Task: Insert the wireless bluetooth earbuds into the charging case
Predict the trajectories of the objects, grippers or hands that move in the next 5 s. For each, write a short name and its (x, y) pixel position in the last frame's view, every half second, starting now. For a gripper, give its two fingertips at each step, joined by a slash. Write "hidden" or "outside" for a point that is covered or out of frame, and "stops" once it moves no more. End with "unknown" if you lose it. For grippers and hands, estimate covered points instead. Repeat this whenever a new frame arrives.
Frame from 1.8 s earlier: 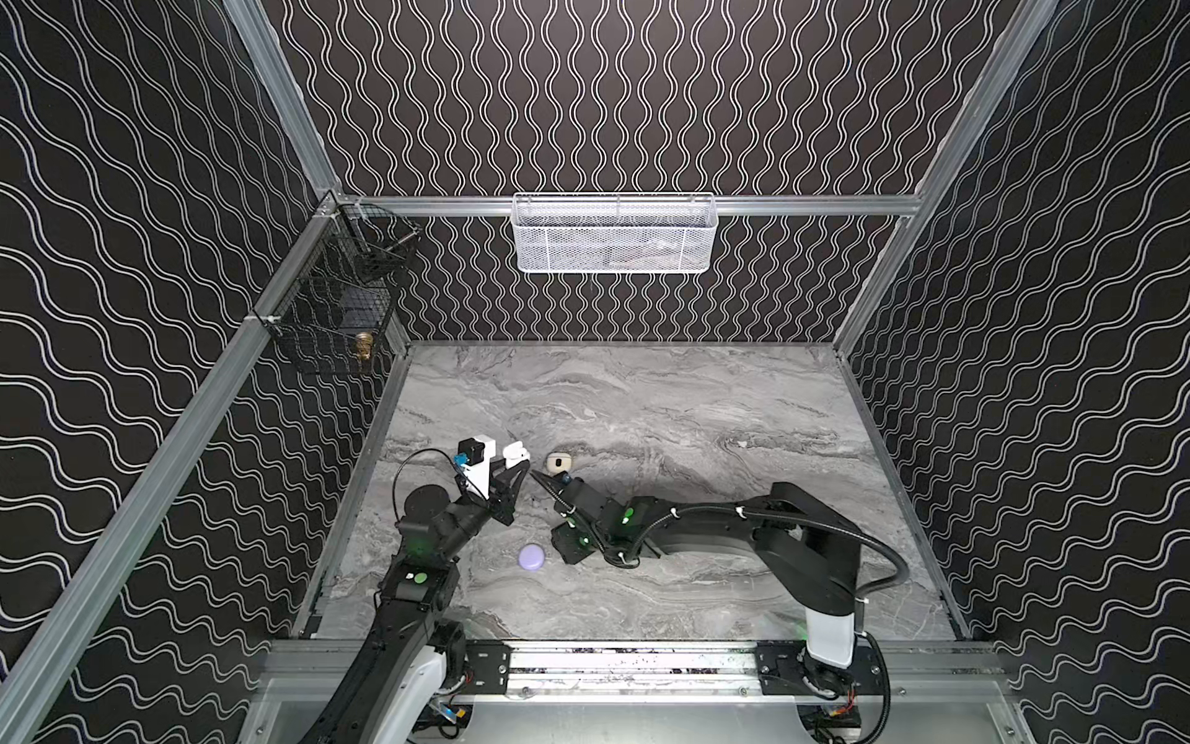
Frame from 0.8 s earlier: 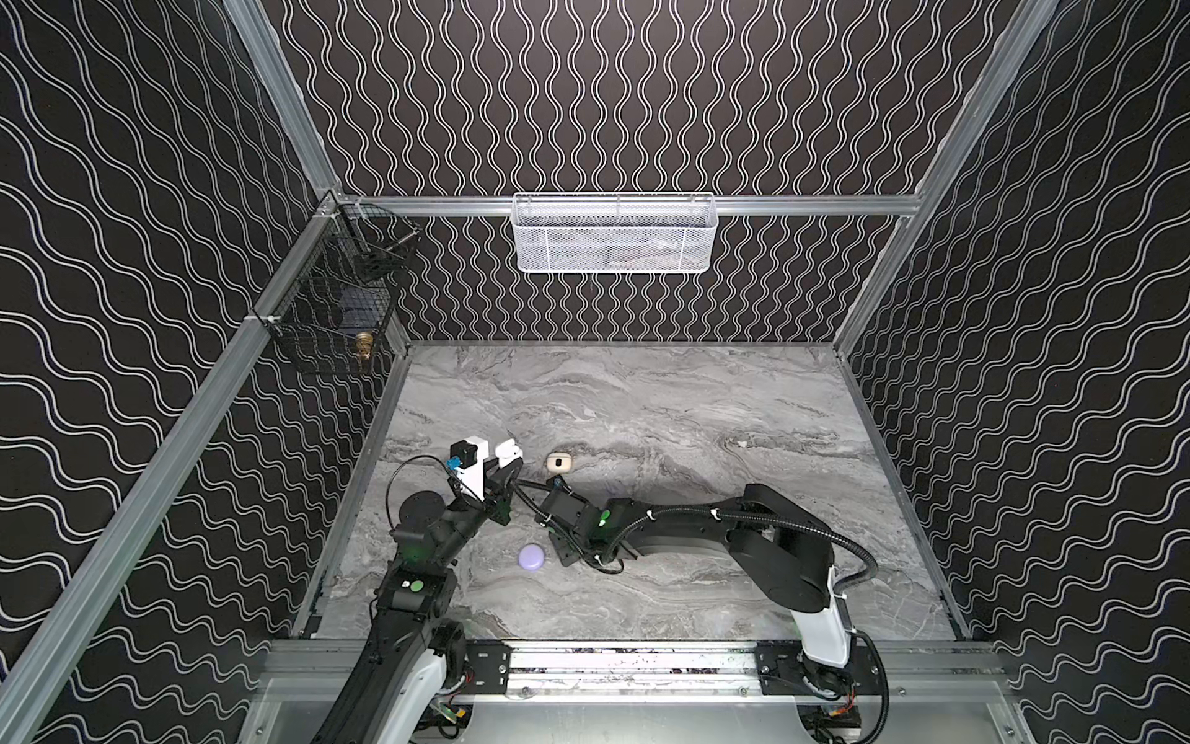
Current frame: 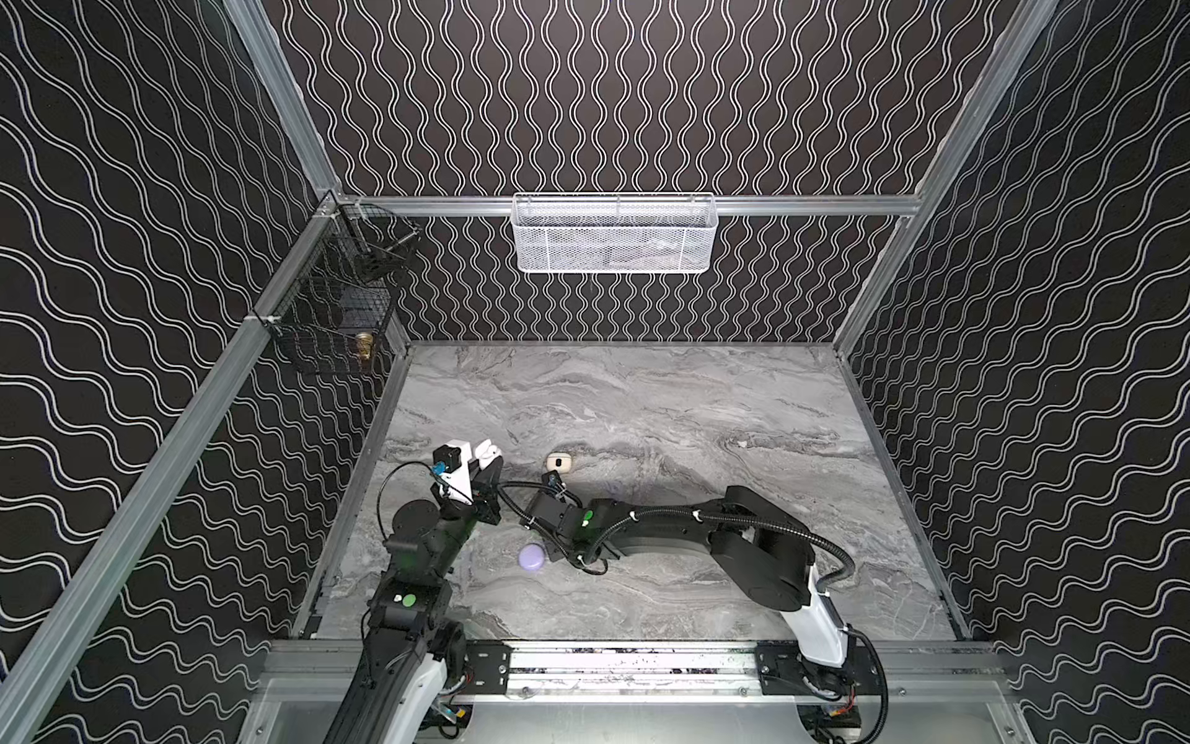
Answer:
white charging case: (487, 454) (487, 454) (488, 455) (496, 454) (517, 456) (530, 468) (527, 477) stops
robot's left gripper: (491, 457)/(499, 459) (491, 459)/(499, 461) (492, 459)/(500, 461) (497, 459)/(505, 461) (523, 458)/(530, 463) (536, 473)/(541, 481) (534, 479)/(539, 488) stops
robot's right gripper: (555, 532)/(567, 527) (554, 533)/(566, 527) (557, 533)/(567, 528) (561, 534)/(568, 531) (594, 488)/(601, 486) (578, 456)/(586, 453) (534, 462)/(542, 458) (518, 472)/(526, 468) stops

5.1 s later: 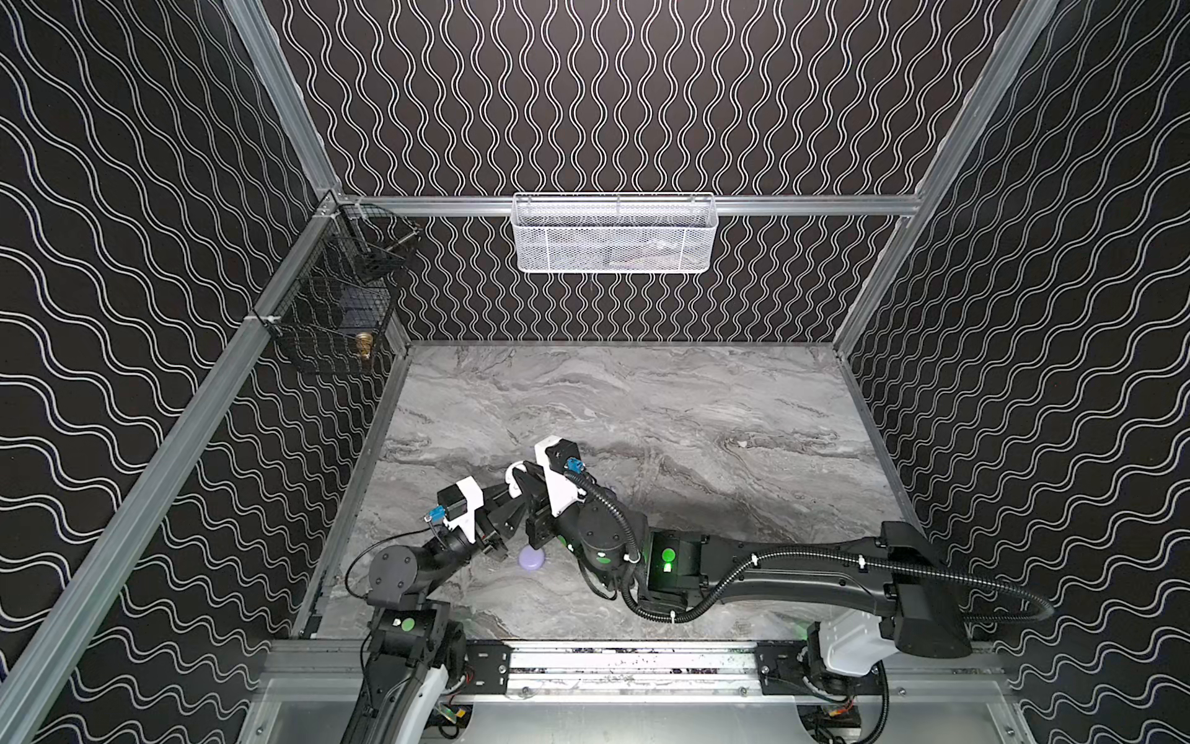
robot's right gripper: (516, 471)/(523, 467) (522, 478)/(529, 473) (509, 468)/(516, 463) (508, 468)/(515, 463) (515, 469)/(522, 464) (521, 470)/(528, 466) (590, 489)/(595, 487) (632, 552)/(636, 551) stops

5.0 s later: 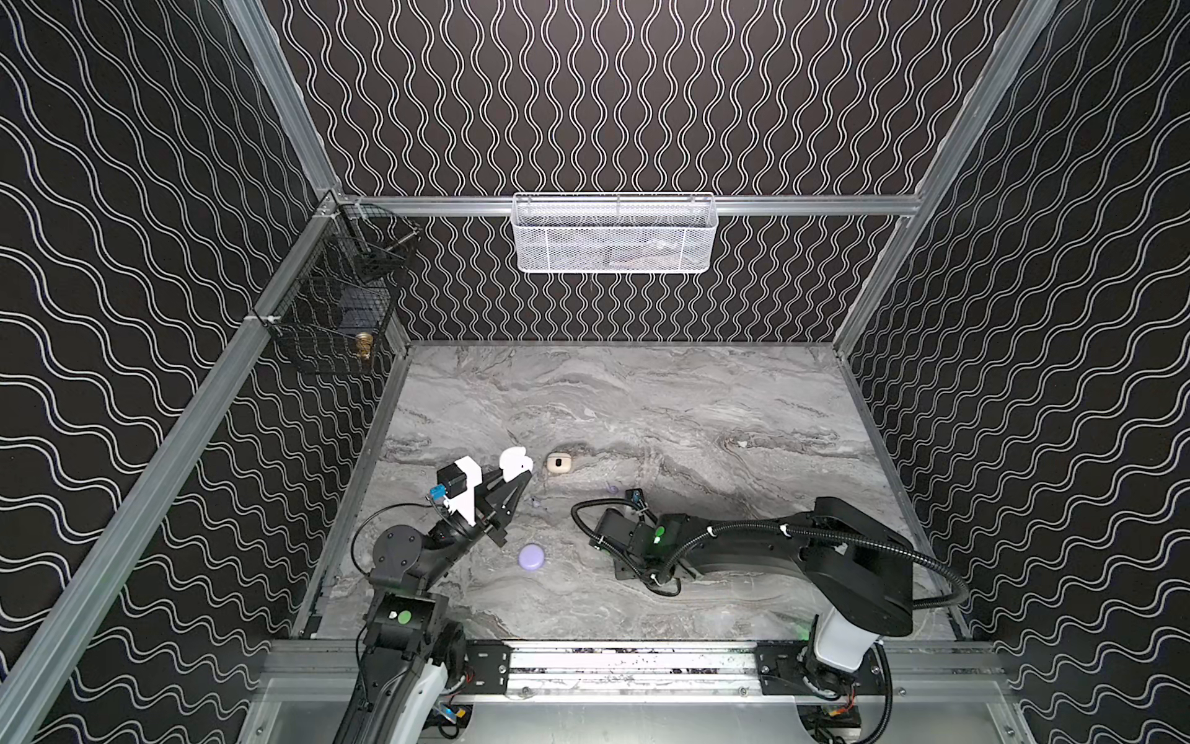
white charging case: (515, 461) (515, 461) (515, 461) (515, 462) (515, 463) (515, 463) (516, 462) (523, 462) (535, 468) (557, 480) (563, 484)
robot's left gripper: (521, 466)/(527, 472) (521, 466)/(527, 472) (520, 467)/(527, 472) (520, 468)/(527, 473) (521, 468)/(527, 473) (521, 468)/(527, 473) (521, 467)/(527, 473) (527, 465)/(533, 472) (540, 471)/(545, 479) (570, 494)/(575, 504) (564, 485)/(570, 493)
robot's right gripper: (623, 556)/(642, 553) (626, 557)/(642, 554) (625, 564)/(637, 561) (625, 560)/(638, 558) (627, 556)/(638, 554) (625, 557)/(638, 555) (629, 557)/(636, 556) (629, 536)/(636, 535) (611, 463)/(618, 462) (574, 452)/(582, 449) (559, 469)/(566, 465)

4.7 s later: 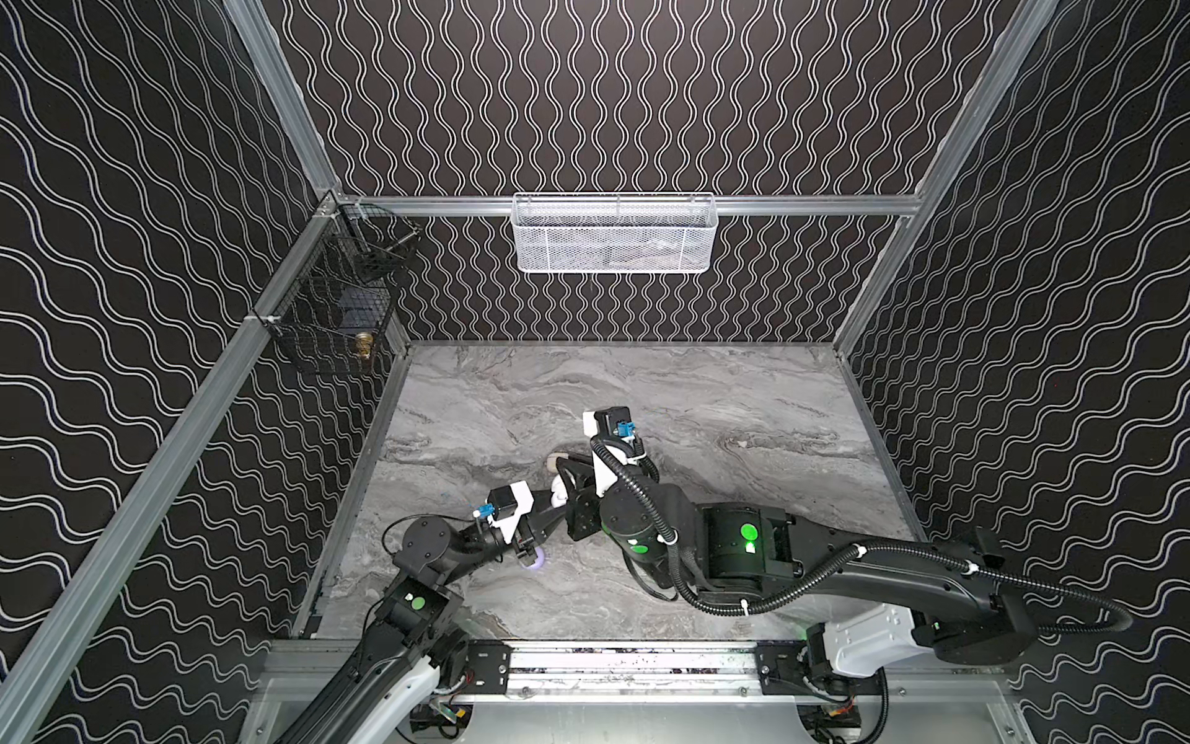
white charging case: (565, 485) (561, 482) (558, 480) (558, 480) (557, 480) (556, 481) (558, 487) (567, 498) (577, 504) stops
robot's left gripper: (571, 492)/(576, 501) (564, 483)/(569, 492) (561, 482)/(566, 491) (560, 483)/(566, 491) (560, 484)/(566, 493) (559, 486)/(565, 494) (559, 488)/(565, 496) (572, 500)/(576, 510) (582, 508)/(585, 519) stops
robot's right gripper: (561, 460)/(569, 457) (559, 474)/(567, 471) (553, 472)/(560, 469) (554, 465)/(562, 462) (551, 468)/(559, 465) (551, 478)/(559, 475) (546, 484)/(567, 474) (612, 423)/(629, 420) (595, 459)/(610, 453) (583, 469)/(594, 461) (591, 481)/(599, 473)

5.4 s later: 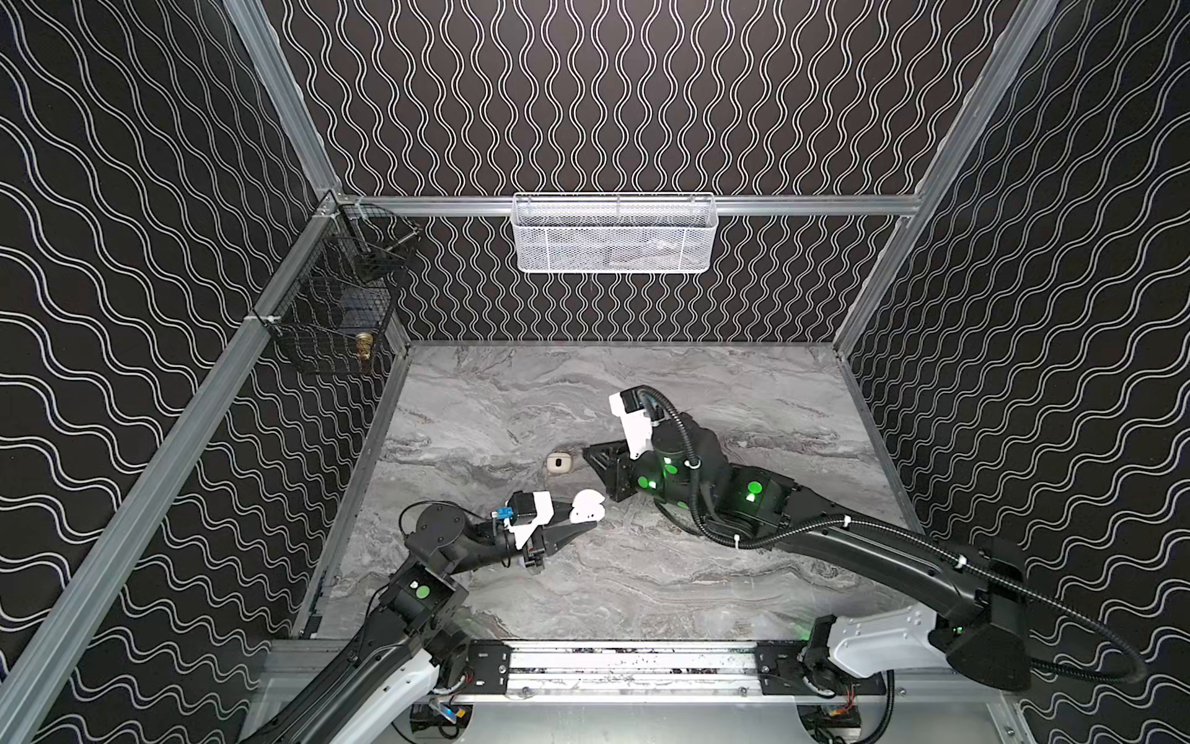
white charging case: (588, 506) (588, 519) (539, 452) (524, 456) (534, 458) stops
robot's left gripper: (591, 510)/(594, 520) (592, 514)/(595, 525) (542, 455)/(548, 457) (526, 459)/(531, 457) (515, 456)/(530, 450) (464, 468)/(489, 458) (457, 482)/(484, 471) (460, 483)/(486, 473) (463, 481)/(488, 471) (464, 480)/(489, 471) (474, 458)/(497, 453)
robot's right gripper: (583, 451)/(589, 448) (576, 487)/(582, 481) (646, 466)/(664, 463) (614, 495)/(642, 487) (544, 538)/(588, 514) (519, 563)/(564, 541) (519, 568)/(563, 548) (535, 566)/(575, 550) (529, 564)/(561, 548) (529, 560)/(554, 547) (577, 531)/(595, 520)

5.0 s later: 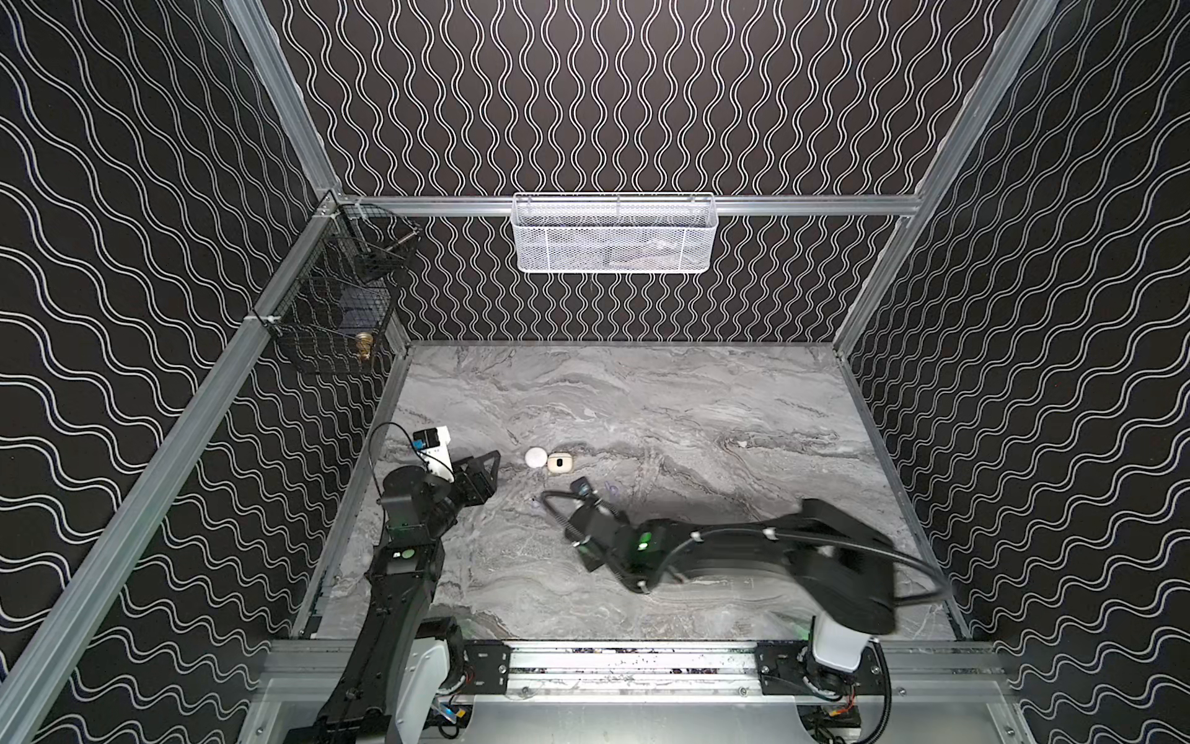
purple charging case: hidden (614, 459) (606, 471) (601, 466) (605, 466) (606, 473) (603, 487) (602, 497) (606, 498) (543, 450) (539, 446)
robot's left gripper: (474, 458)/(497, 453) (539, 421)/(552, 430) (585, 457)/(596, 472) (596, 470)/(605, 482) (604, 467)/(609, 474) (610, 471)/(614, 478) (595, 487)/(599, 496) (599, 497)/(603, 507) (601, 503)/(604, 513) (543, 457)/(550, 462) (537, 452)/(543, 457)
robot's right gripper: (578, 531)/(595, 520) (605, 473)/(622, 452) (595, 485)/(612, 462) (593, 474)/(611, 453) (595, 473)/(612, 452) (595, 488)/(623, 450) (628, 507)/(646, 480) (613, 497)/(626, 476) (632, 468)/(650, 450) (655, 446)/(674, 444) (617, 500)/(635, 496)

